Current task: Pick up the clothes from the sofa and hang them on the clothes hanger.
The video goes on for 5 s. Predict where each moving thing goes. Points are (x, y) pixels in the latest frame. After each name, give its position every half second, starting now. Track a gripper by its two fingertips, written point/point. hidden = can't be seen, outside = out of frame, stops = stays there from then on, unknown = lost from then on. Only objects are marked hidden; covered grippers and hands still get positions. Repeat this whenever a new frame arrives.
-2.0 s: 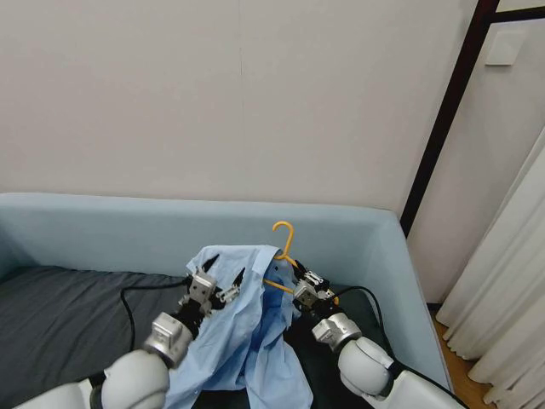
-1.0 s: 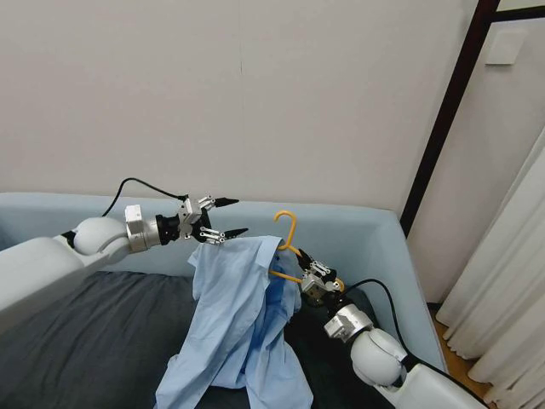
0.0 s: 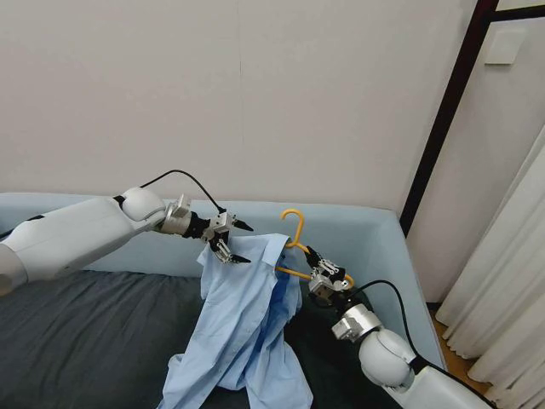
light blue shirt: (244, 327) (245, 327) (246, 328) (246, 328) (252, 322) (263, 313) (270, 308) (271, 309) stops
orange clothes hanger: (288, 254) (285, 253) (285, 251) (283, 246) (291, 234) (306, 218) (316, 209) (320, 211) (323, 212) (324, 217) (308, 225)
robot's left gripper: (251, 231)/(249, 259) (257, 239)/(255, 255) (255, 253)/(255, 254) (252, 256)/(252, 257) (256, 237)/(257, 237) (273, 230)/(273, 231) (288, 224)/(288, 225) (291, 228)/(291, 228) (293, 233)/(293, 233) (290, 236)/(290, 237) (275, 244)/(275, 244)
robot's right gripper: (308, 250)/(307, 251) (306, 249)/(305, 250) (305, 248)/(304, 249) (307, 245)/(302, 251) (336, 270)/(314, 287) (332, 300)/(303, 313) (327, 304)/(298, 305) (327, 297)/(304, 296) (320, 298)/(311, 299) (322, 295)/(322, 295) (340, 287)/(340, 287)

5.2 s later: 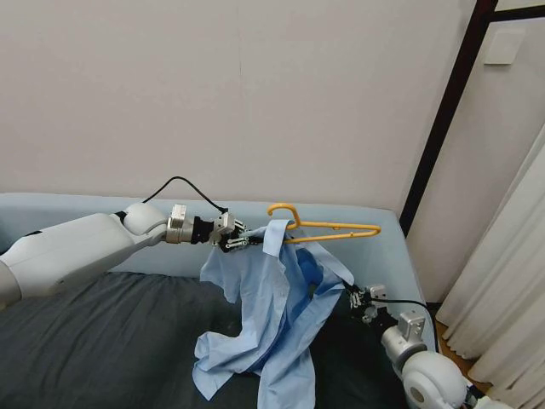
light blue shirt: (273, 312) (274, 312) (274, 312) (272, 311) (272, 309) (277, 304) (282, 296) (287, 271) (291, 258) (285, 255) (292, 261)
orange clothes hanger: (298, 229) (285, 238) (274, 245) (266, 245) (263, 245) (278, 237) (291, 225) (294, 190) (292, 177) (281, 175) (288, 186)
robot's left gripper: (266, 238)/(266, 239) (255, 237)/(255, 238) (245, 252)/(245, 253) (236, 249)/(236, 250) (231, 243)/(230, 244) (254, 241)/(254, 242) (257, 236)/(257, 236) (258, 202)/(258, 203) (255, 191)/(255, 192) (245, 185)/(245, 185) (242, 197)/(242, 197)
robot's right gripper: (346, 282)/(346, 282) (348, 266)/(348, 266) (353, 254)/(353, 254) (347, 242)/(347, 242) (343, 241)/(343, 241) (328, 237)/(328, 237) (311, 247)/(310, 247) (304, 206)/(303, 206) (310, 207)/(309, 207) (338, 231)/(323, 246) (373, 182)/(345, 212)

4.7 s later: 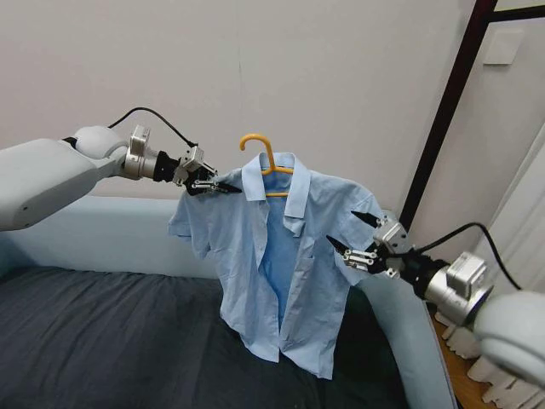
light blue shirt: (280, 255) (300, 266) (311, 273) (316, 279) (322, 279) (330, 278) (336, 271) (342, 252) (352, 238) (348, 238) (347, 240)
orange clothes hanger: (274, 175) (297, 193) (305, 208) (310, 218) (318, 216) (327, 207) (335, 193) (344, 163) (345, 141) (342, 141) (341, 143)
robot's left gripper: (241, 187)/(241, 187) (262, 203)/(262, 204) (269, 218)/(269, 219) (274, 226)/(274, 226) (276, 225)/(276, 226) (276, 199)/(275, 211) (272, 188)/(276, 220) (270, 196)/(296, 222) (276, 208)/(305, 227) (295, 224)/(311, 233) (305, 236)/(305, 236)
robot's right gripper: (350, 223)/(328, 244) (386, 183)/(360, 212) (369, 206)/(347, 234) (358, 223)/(348, 240) (351, 235)/(349, 238) (360, 226)/(358, 228) (367, 210)/(365, 211) (380, 166)/(377, 167) (376, 157)/(373, 158) stops

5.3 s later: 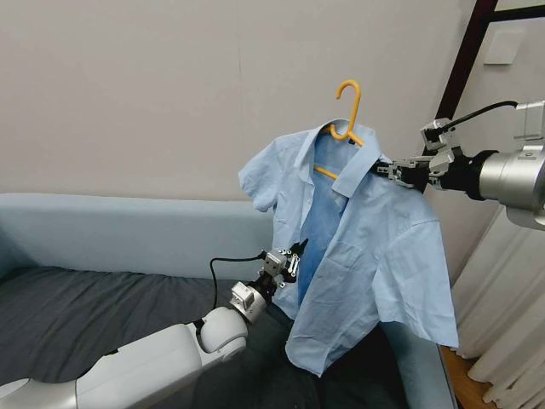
light blue shirt: (350, 244) (354, 249) (361, 250) (361, 250) (366, 252) (366, 253) (366, 254) (363, 248) (355, 233) (350, 233) (345, 231)
orange clothes hanger: (343, 147) (345, 152) (353, 154) (351, 154) (355, 156) (355, 157) (356, 159) (355, 153) (351, 140) (345, 134) (343, 135)
robot's left gripper: (305, 240)/(305, 240) (300, 247)/(301, 247) (280, 229)/(299, 243) (319, 199)/(354, 215) (347, 200)/(371, 208) (334, 205)/(355, 212) (350, 206)/(352, 206) (343, 188)/(343, 188) (327, 168)/(328, 168) (309, 179)/(309, 179) (273, 219)/(291, 223)
robot's right gripper: (373, 164)/(371, 164) (374, 165)/(372, 165) (383, 169)/(380, 170) (383, 169)/(380, 170) (387, 172)/(385, 173) (386, 174)/(383, 175) (386, 175)/(384, 176) (391, 174)/(389, 174) (385, 152)/(382, 153) (377, 141)/(375, 142) (370, 143)/(368, 144)

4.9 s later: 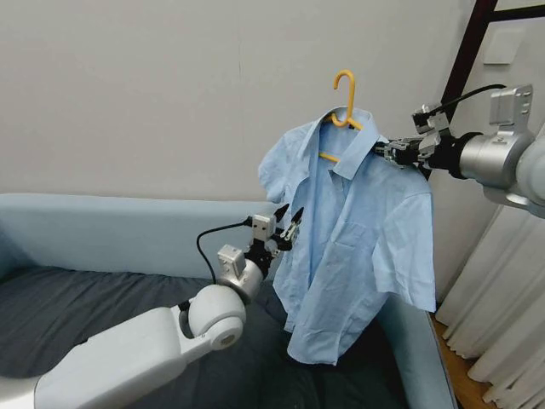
light blue shirt: (347, 233) (339, 221) (373, 193) (415, 181) (450, 175) (461, 164) (464, 165) (463, 163) (461, 161) (456, 164) (451, 168)
orange clothes hanger: (344, 134) (341, 140) (386, 95) (437, 70) (487, 60) (510, 49) (515, 50) (509, 45) (506, 36) (502, 40) (497, 44)
robot's left gripper: (285, 209)/(299, 212) (208, 244)/(240, 247) (152, 317)/(190, 311) (143, 342)/(184, 336) (147, 340)/(187, 335) (138, 347)/(179, 341) (141, 346)/(181, 339) (139, 348)/(179, 340) (133, 349)/(174, 341) (126, 346)/(167, 339) (122, 344)/(164, 338)
robot's right gripper: (373, 143)/(370, 143) (363, 149)/(361, 150) (410, 102)/(407, 102) (503, 75)/(499, 75) (525, 63)/(520, 63) (537, 48)/(532, 49) (541, 48)/(535, 49) (532, 40)/(527, 42) (519, 39)/(514, 40) (503, 48)/(499, 49) (506, 46)/(502, 47)

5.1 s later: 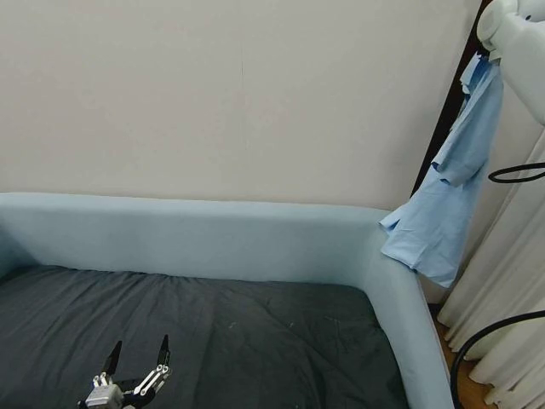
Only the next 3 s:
light blue shirt: (450, 169) (447, 174) (442, 176) (439, 174) (440, 173) stops
orange clothes hanger: (496, 44) (491, 53) (482, 56) (480, 60) stops
robot's left gripper: (121, 344)/(163, 338) (123, 349)/(165, 341) (121, 349)/(164, 341) (123, 351)/(167, 342) (136, 357)/(178, 350) (147, 353)/(189, 352) (145, 349)/(187, 347)
robot's right gripper: (507, 46)/(503, 47) (505, 57)/(492, 59) (510, 39)/(469, 47) (407, 105)/(368, 111) (411, 239)/(376, 241) (466, 328)/(419, 324) (464, 345)/(415, 343)

